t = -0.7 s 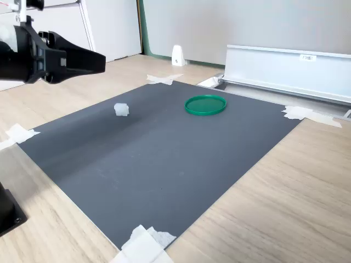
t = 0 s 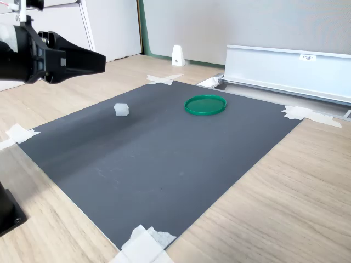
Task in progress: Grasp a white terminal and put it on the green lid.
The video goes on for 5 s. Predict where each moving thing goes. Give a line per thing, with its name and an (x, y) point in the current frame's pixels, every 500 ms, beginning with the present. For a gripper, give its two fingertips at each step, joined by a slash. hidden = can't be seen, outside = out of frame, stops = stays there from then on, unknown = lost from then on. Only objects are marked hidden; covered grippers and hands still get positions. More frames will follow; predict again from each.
black robot gripper: (103, 62)/(105, 65) (103, 62)/(104, 64) (103, 61)/(104, 64) (101, 42)/(104, 43) (122, 51)/(129, 51) (119, 68)/(142, 71) (107, 82)/(137, 84) (117, 96)/(145, 96) (118, 98)/(145, 99) (105, 96)/(133, 98) (104, 100)/(131, 100)

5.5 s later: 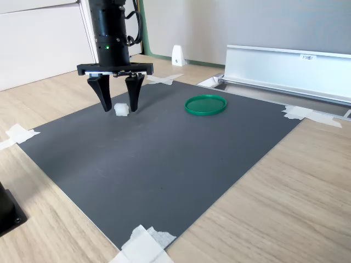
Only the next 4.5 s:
white terminal block: (122, 110) (122, 110) (158, 98) (186, 91) (193, 93) (200, 95) (204, 97) stops
black robot gripper: (108, 110)/(134, 111) (112, 113)/(130, 113) (149, 102)/(166, 103) (178, 90)/(194, 91) (188, 81)/(200, 82) (198, 71)/(205, 72) (191, 64)/(195, 64) (151, 59)/(154, 59) (111, 54)/(114, 55) (84, 50)/(87, 52)

